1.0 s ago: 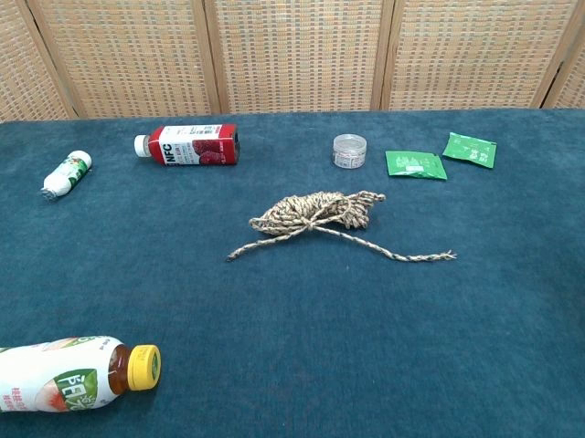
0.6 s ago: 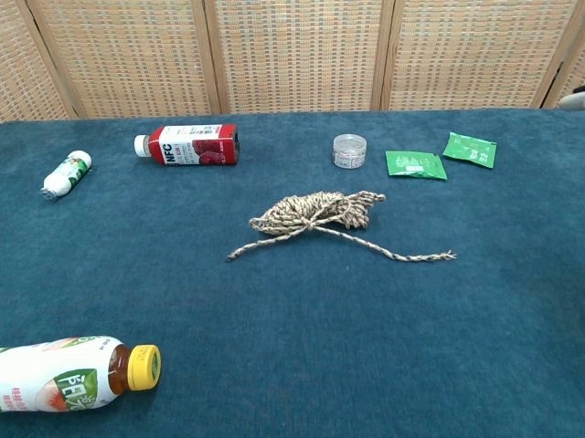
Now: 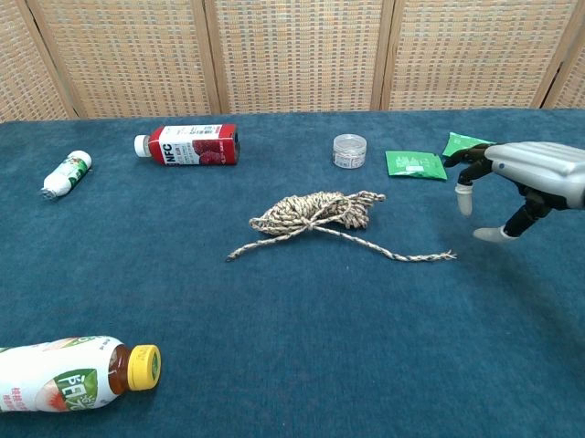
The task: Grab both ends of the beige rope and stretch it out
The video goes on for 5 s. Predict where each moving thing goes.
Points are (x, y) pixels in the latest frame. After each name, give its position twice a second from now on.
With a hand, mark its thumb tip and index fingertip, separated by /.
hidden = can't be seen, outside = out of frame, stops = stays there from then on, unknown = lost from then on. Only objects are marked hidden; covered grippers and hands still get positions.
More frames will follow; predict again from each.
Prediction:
left robot hand: outside outside outside outside (16, 235)/(49, 123) (159, 235)/(174, 198) (214, 241)/(221, 222) (228, 247)/(233, 236) (237, 256)/(241, 247) (239, 260)/(241, 252) (236, 261)/(238, 253)
right robot hand: (475, 234)/(467, 214) (448, 255)/(441, 238) (441, 261)/(436, 250) (437, 261)/(438, 255) (432, 255)/(433, 249) (432, 253)/(434, 246) (433, 255)/(434, 248) (431, 254)/(432, 248) (431, 252)/(433, 247) (433, 252)/(435, 246) (435, 251)/(437, 244)

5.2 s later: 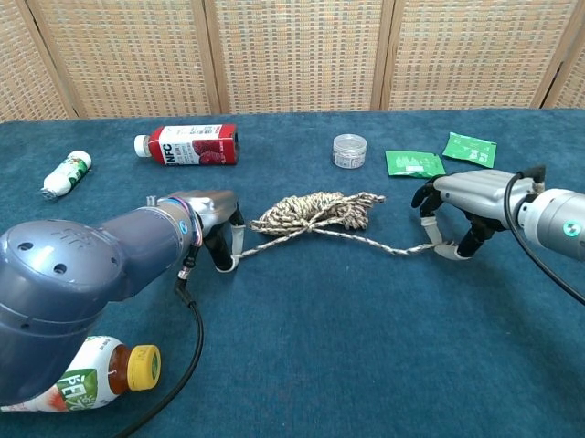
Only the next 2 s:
beige rope bundle: (320, 217) (317, 215) (305, 213) (299, 220) (299, 220)
left robot hand: (235, 261)/(237, 254) (207, 229)/(207, 222) (88, 160)/(91, 152) (64, 192)/(89, 120) outside
right robot hand: (436, 249)/(438, 243) (441, 232)/(443, 225) (519, 189)/(521, 183) (549, 206)/(509, 133) outside

